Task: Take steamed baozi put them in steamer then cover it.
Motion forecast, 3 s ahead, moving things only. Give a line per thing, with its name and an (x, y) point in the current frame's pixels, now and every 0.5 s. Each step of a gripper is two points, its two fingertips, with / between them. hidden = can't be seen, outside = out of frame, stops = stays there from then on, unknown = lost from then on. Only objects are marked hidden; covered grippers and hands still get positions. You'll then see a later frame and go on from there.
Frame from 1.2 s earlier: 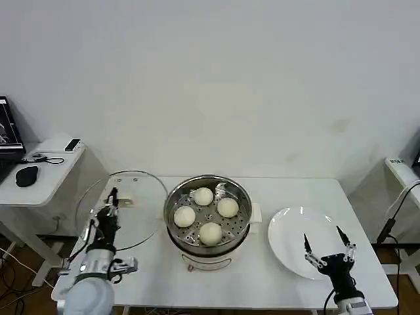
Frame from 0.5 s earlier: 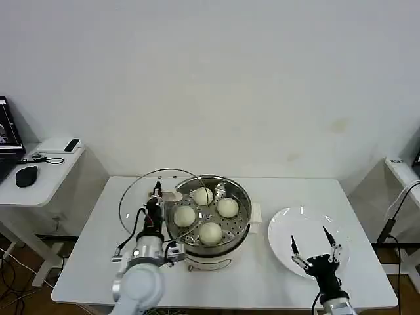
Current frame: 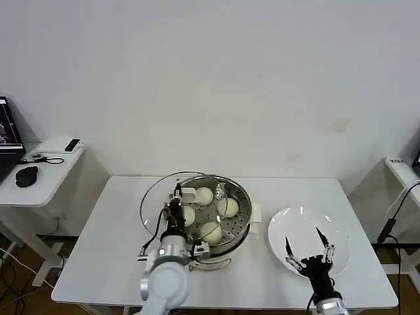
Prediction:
glass steamer lid: (184, 208) (201, 210) (205, 210) stops
robot's left gripper: (182, 187)/(182, 187) (200, 188)/(200, 188) (210, 191)/(210, 191) (210, 184)/(211, 200) (209, 185)/(211, 202) (195, 191)/(203, 208) (161, 207)/(183, 220)
robot's right gripper: (288, 234)/(314, 226) (286, 236)/(311, 228) (284, 237)/(309, 229) (282, 238)/(308, 230) (280, 239)/(305, 231) (279, 243)/(303, 235) (280, 245)/(305, 238)

